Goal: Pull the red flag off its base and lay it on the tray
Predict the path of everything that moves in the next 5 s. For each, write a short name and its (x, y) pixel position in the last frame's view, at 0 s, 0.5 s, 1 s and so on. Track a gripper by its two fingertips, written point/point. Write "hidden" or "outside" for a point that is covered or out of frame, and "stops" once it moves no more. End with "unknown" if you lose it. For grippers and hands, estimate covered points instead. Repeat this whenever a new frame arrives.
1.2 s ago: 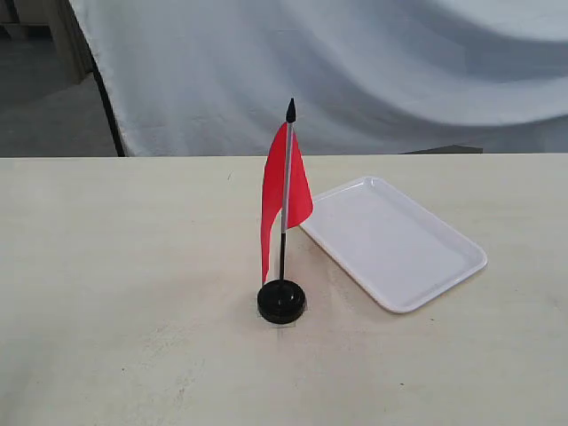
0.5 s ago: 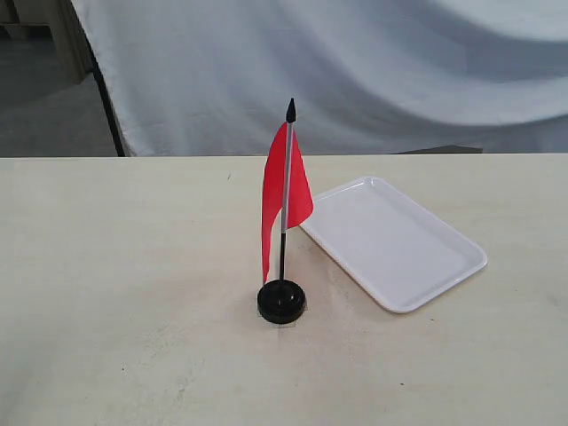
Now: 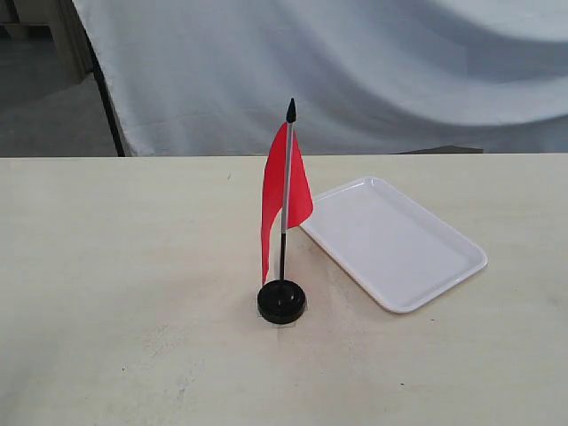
red flag on a pole: (284, 190) (284, 190) (284, 190) (282, 191) (278, 193) (280, 163) (319, 111) (370, 141) (371, 221) (375, 233) (378, 238)
robot's right gripper: outside outside (326, 263)/(326, 263) (294, 269)/(344, 236) (256, 255)/(296, 229) (264, 242)/(266, 241) (335, 124)/(337, 123) (435, 181)/(437, 179) (420, 253)/(421, 252) (391, 265)/(427, 237) (379, 232)/(404, 219)

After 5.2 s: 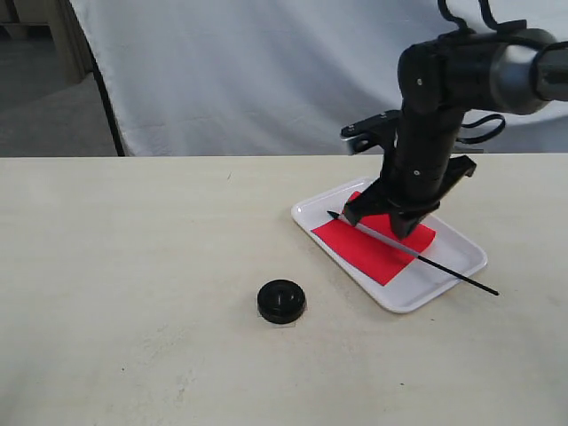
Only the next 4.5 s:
robot's right gripper: (402, 232)/(402, 232) (530, 262)/(530, 262) outside outside outside outside outside stops

